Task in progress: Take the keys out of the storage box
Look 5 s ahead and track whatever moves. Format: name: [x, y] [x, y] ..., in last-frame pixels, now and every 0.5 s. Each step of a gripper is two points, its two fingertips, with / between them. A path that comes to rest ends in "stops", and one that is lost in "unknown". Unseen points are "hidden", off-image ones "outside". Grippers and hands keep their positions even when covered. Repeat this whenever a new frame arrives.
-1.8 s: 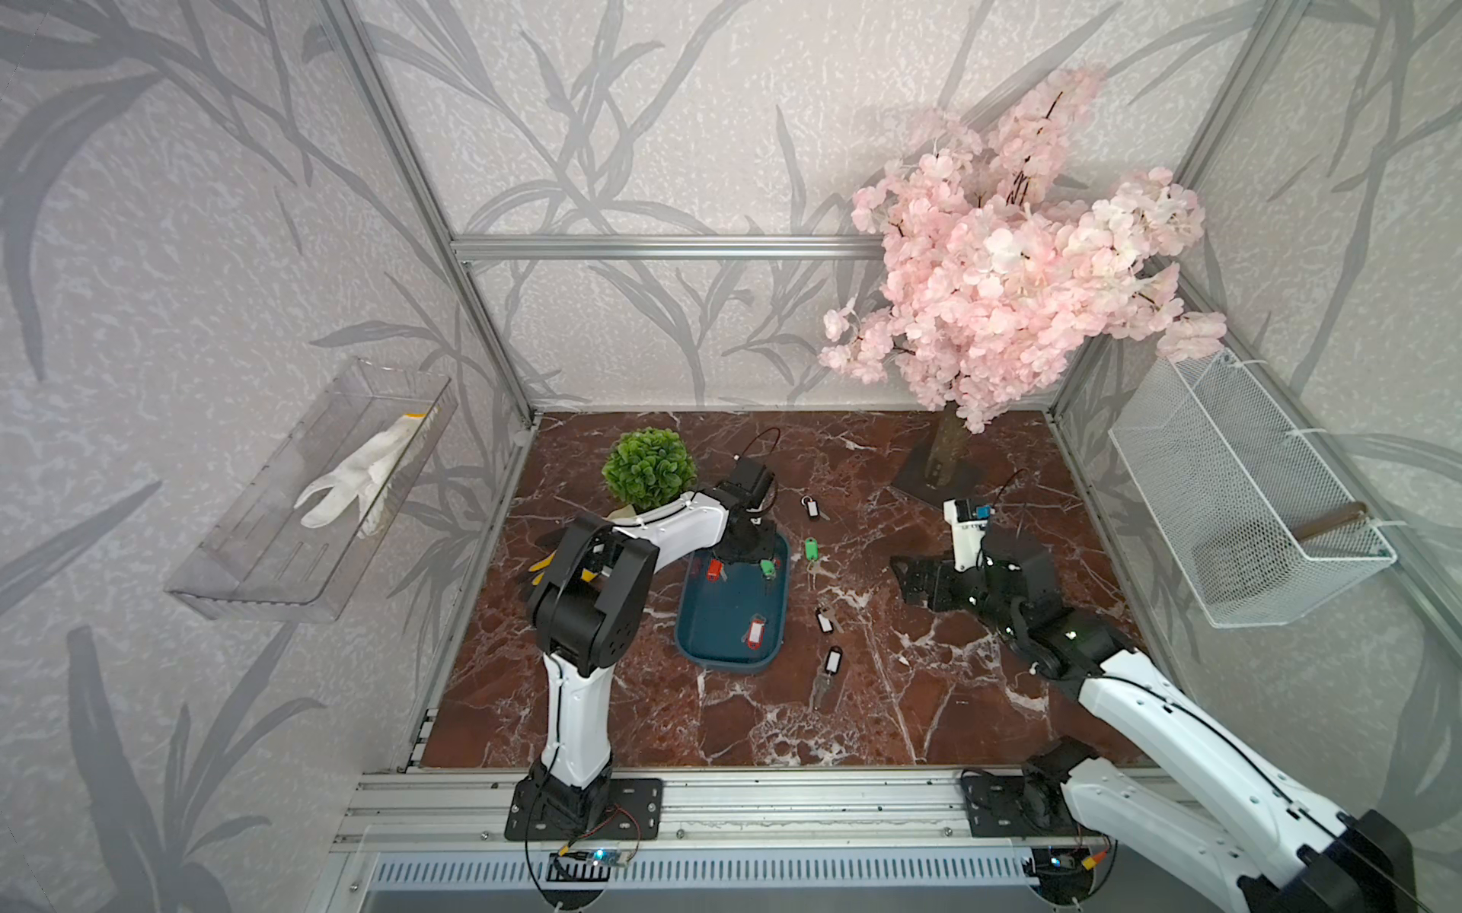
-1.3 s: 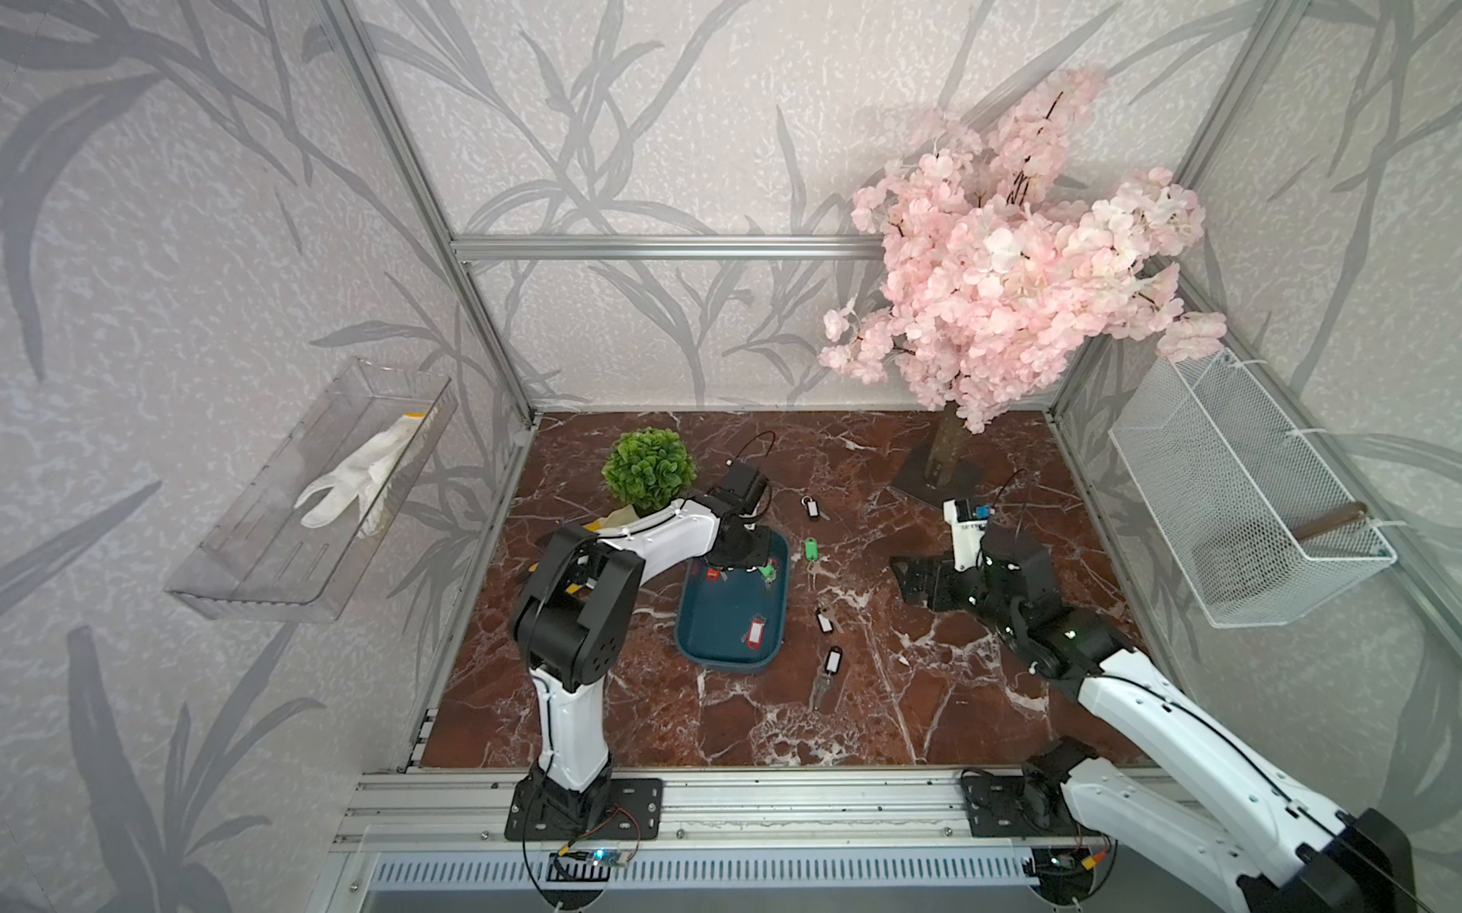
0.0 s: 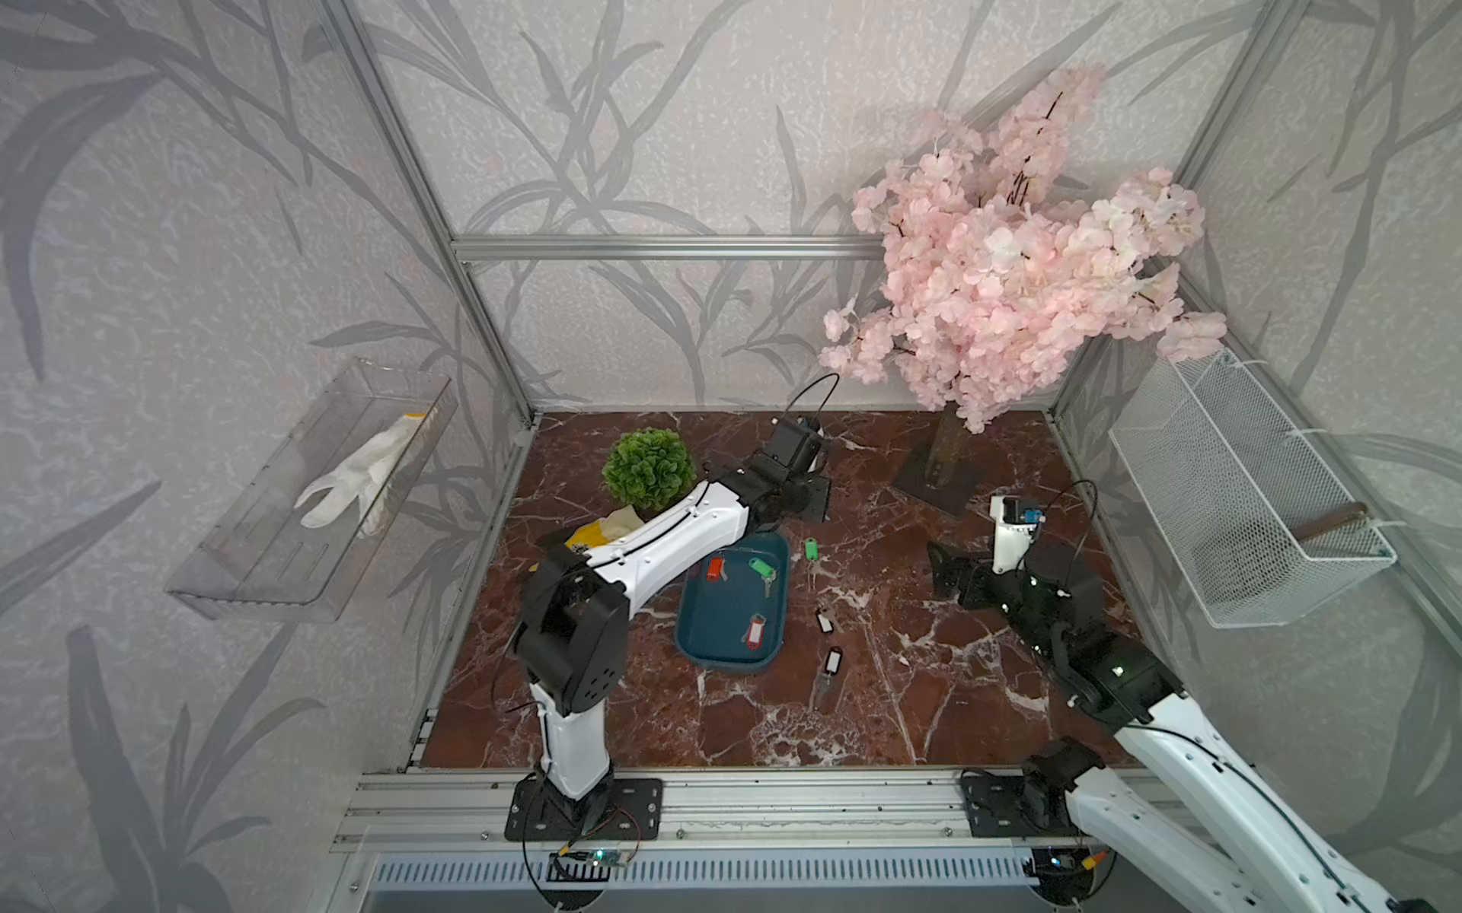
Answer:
robot's left gripper: [813, 494]/[813, 494] [850, 499]/[850, 499] [864, 493]/[865, 493] [847, 499]/[871, 501] [800, 492]/[830, 496] [734, 535]/[762, 539] [751, 564]/[767, 569] [764, 566]/[776, 570] stops

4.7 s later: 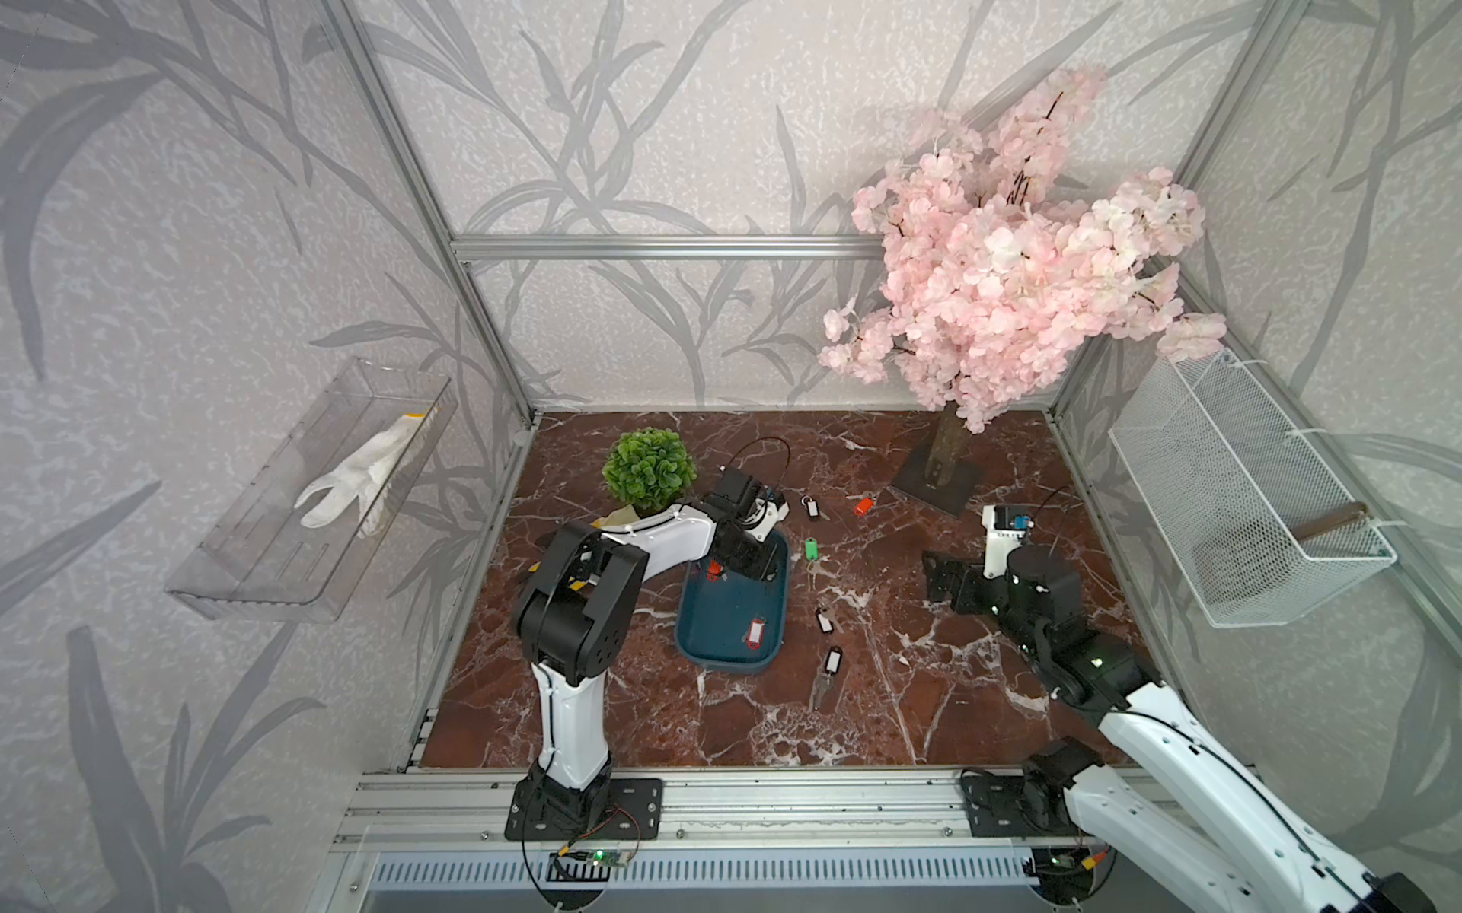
key with green tag: [765, 568] [771, 570] [800, 571] [834, 572] [868, 573] [867, 559] [866, 555] hidden hidden hidden hidden
robot's left gripper: [774, 569]/[776, 569] [766, 563]/[766, 563] [786, 538]/[786, 538] [859, 543]/[859, 543] [872, 548]/[872, 548] [870, 539]/[870, 539] [859, 536]/[867, 539] [827, 515]/[850, 523] [714, 524]/[750, 524] [646, 579]/[684, 560] [670, 612]/[695, 592]
robot's right gripper: [925, 553]/[983, 555] [927, 553]/[985, 555] [927, 552]/[986, 554] [941, 547]/[1002, 553] [946, 550]/[1007, 558] [946, 552]/[1006, 560] [943, 553]/[1003, 562] [919, 560]/[976, 558] [846, 565]/[887, 531] [767, 575]/[780, 524] [739, 578]/[742, 539]

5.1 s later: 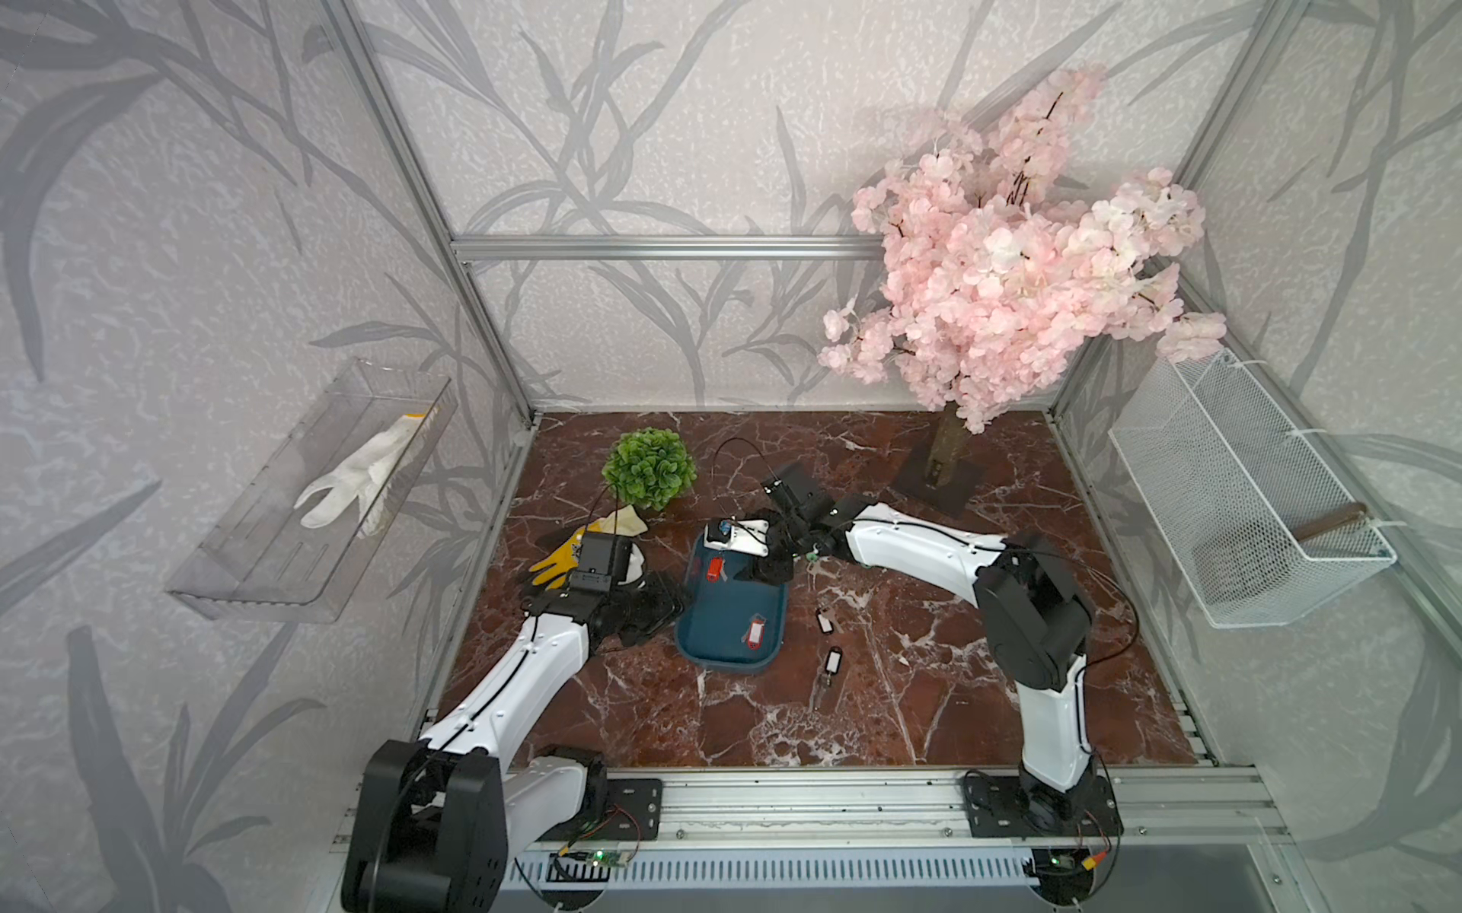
key with red tag: [715, 568] [715, 568] [715, 568] [713, 568] [713, 568] [715, 567] [717, 566] hidden hidden hidden [866, 614]
robot's left gripper: [672, 617]/[695, 597] [677, 621]/[694, 606] [677, 624]/[693, 610] [676, 624]/[692, 611] [675, 624]/[692, 611] [673, 624]/[692, 610] [662, 621]/[690, 599] [627, 601]/[670, 568] [618, 591]/[662, 557] [620, 590]/[664, 557] [630, 583]/[674, 555]
robot's right gripper: [735, 578]/[737, 539] [726, 571]/[726, 538] [721, 573]/[721, 547] [716, 565]/[716, 546] [718, 564]/[718, 556] [720, 560]/[720, 557] [728, 552]/[728, 550] [769, 542]/[769, 540] [874, 588]/[876, 587] [893, 615]/[896, 614] [880, 611]/[882, 611]

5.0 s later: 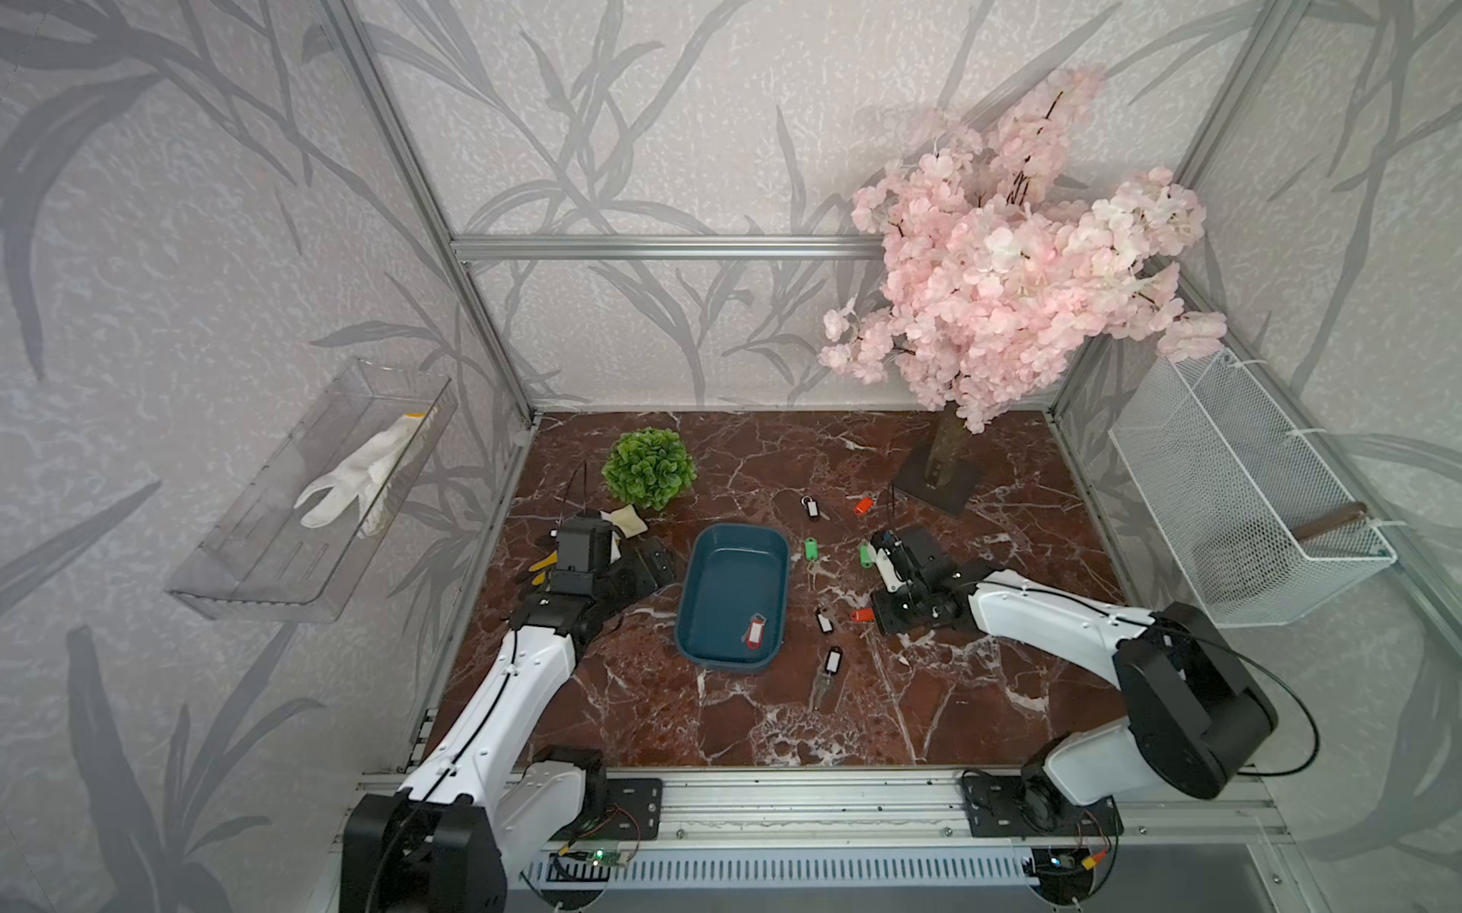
key with red and white label tag: [754, 632] [754, 632] [754, 632] [754, 631] [758, 622] [758, 626] [753, 608] stops
robot's left gripper: [630, 583]/[674, 555] [641, 589]/[679, 566] [665, 599]/[699, 581] [681, 593]/[700, 587] [686, 593]/[689, 593] [684, 599]/[687, 599] [682, 600]/[685, 599] [687, 609]/[689, 608] [677, 610]/[689, 608] [662, 610]/[691, 604] [663, 627]/[693, 608]
robot's right gripper: [880, 611]/[882, 611] [880, 607]/[894, 604] [876, 577]/[919, 569] [890, 567]/[947, 559] [893, 566]/[950, 559] [898, 568]/[954, 562] [894, 570]/[948, 564] [883, 568]/[933, 560] [867, 574]/[914, 559] [791, 593]/[820, 557] [765, 583]/[773, 543]

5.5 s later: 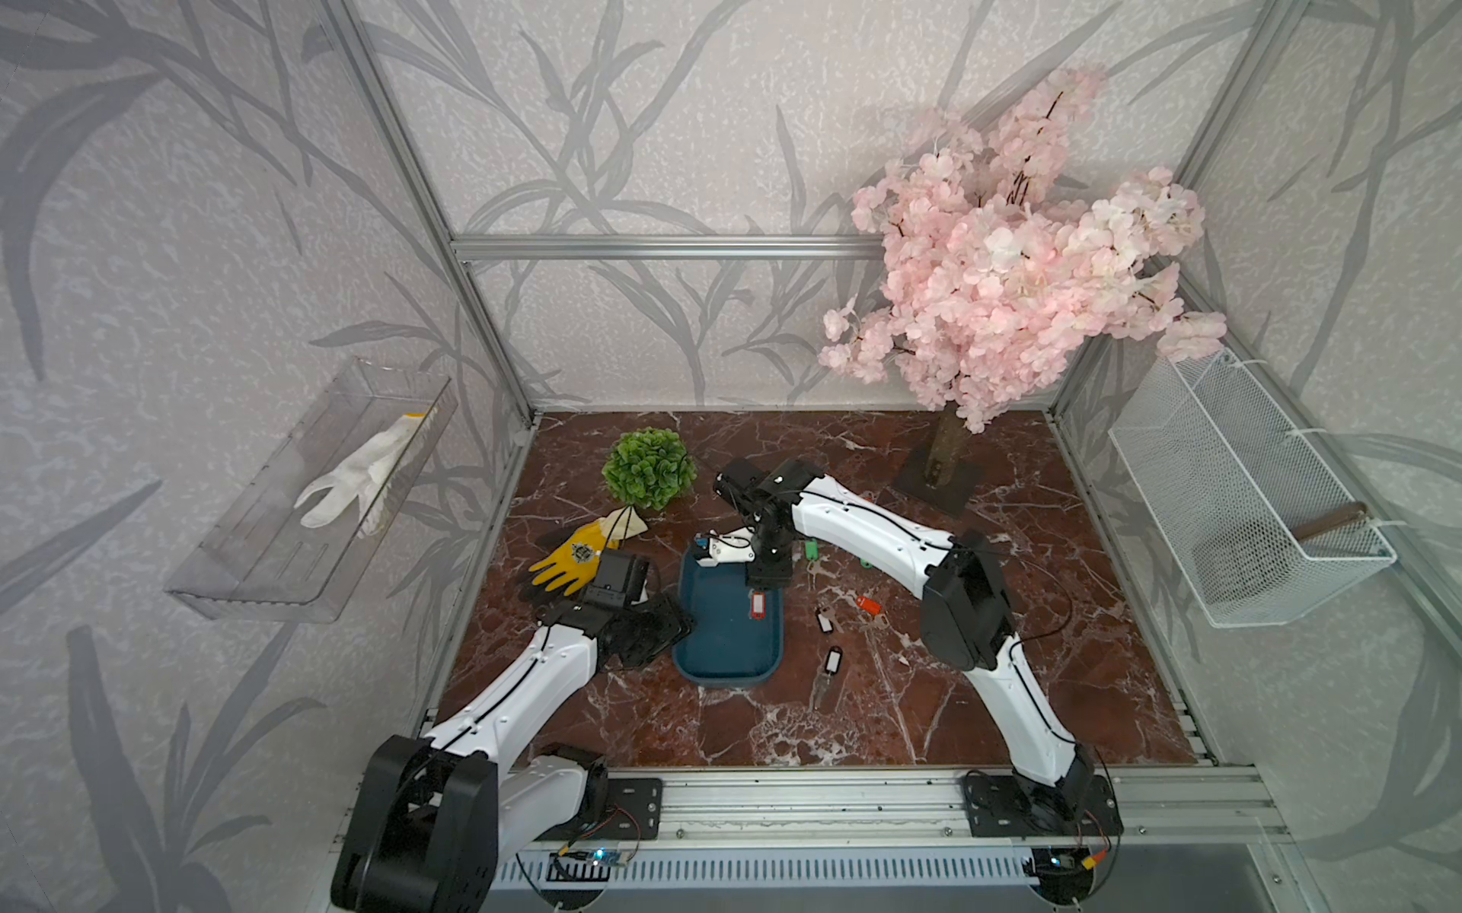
key with red and white label tag: [756, 603] [756, 603] [755, 604] [751, 611] [756, 610] [755, 584] hidden hidden hidden [877, 664] [877, 664]
robot's left gripper: [667, 645]/[695, 623] [663, 654]/[692, 631] [662, 654]/[692, 631] [661, 654]/[691, 631] [659, 655]/[690, 632] [643, 643]/[684, 612] [616, 610]/[661, 573] [606, 600]/[649, 562] [604, 600]/[647, 561] [601, 587]/[644, 549] [559, 554]/[611, 520]
robot's right gripper: [760, 591]/[759, 558] [764, 597]/[761, 570] [763, 597]/[761, 576] [756, 605]/[754, 590] [752, 597]/[752, 595] [746, 576]/[746, 574] [809, 562]/[810, 559] [879, 669]/[880, 667] [882, 673]/[884, 672] [879, 647]/[901, 639] [943, 546]/[997, 549]

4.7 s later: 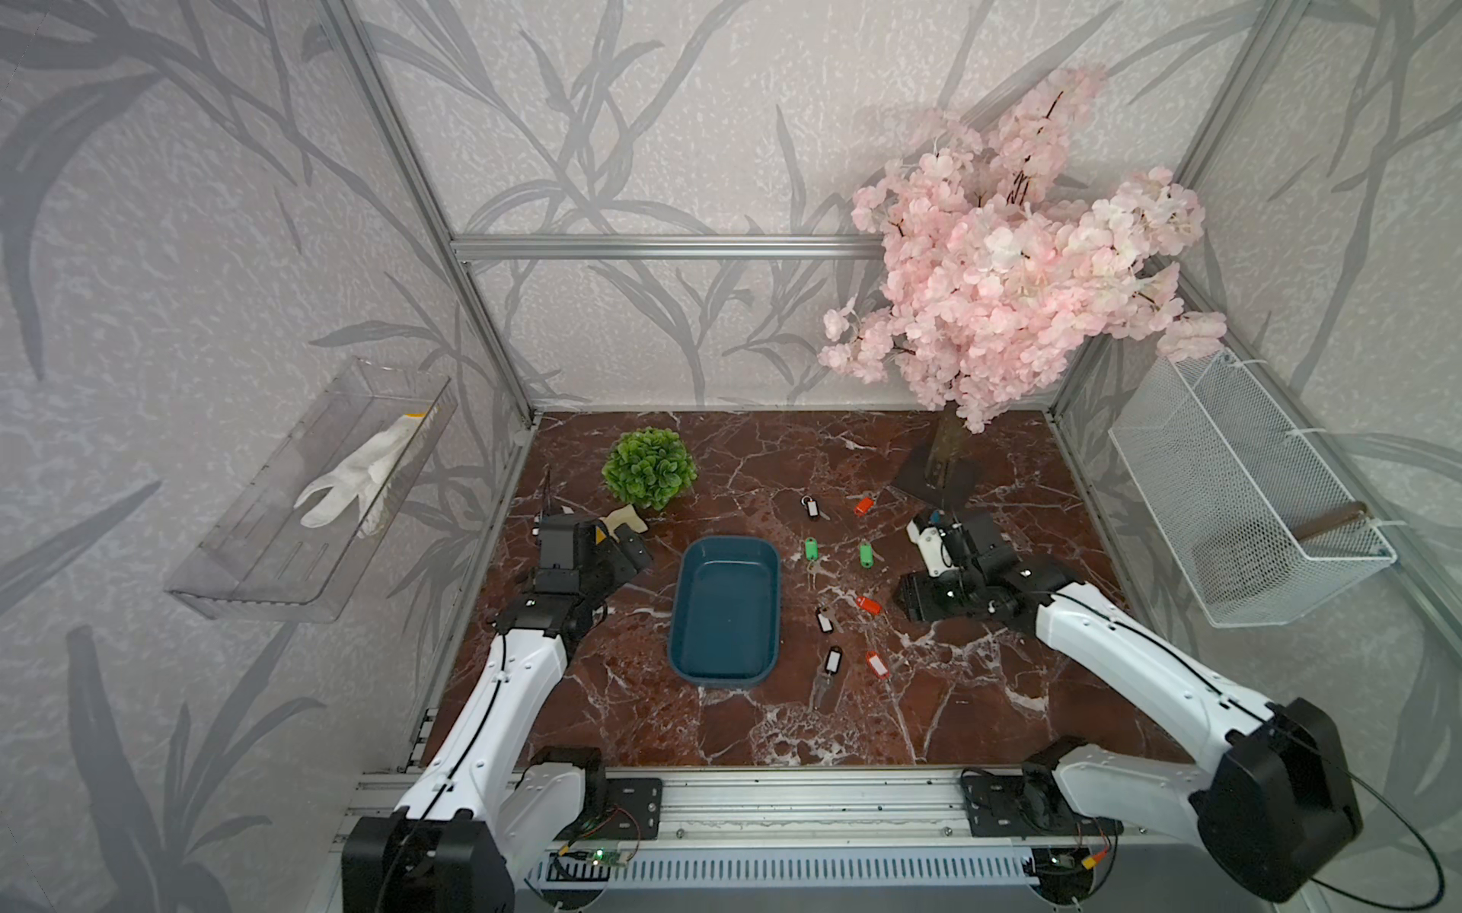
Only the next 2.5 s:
robot's left gripper: [593, 576]/[639, 539] [542, 558]/[598, 526] [534, 569]/[591, 542] [545, 568]/[602, 545] [570, 547]/[625, 535] [570, 541]/[625, 530]
robot's right gripper: [894, 599]/[926, 593] [973, 544]/[1034, 556] [988, 549]/[1048, 564] [975, 525]/[1032, 535] stops

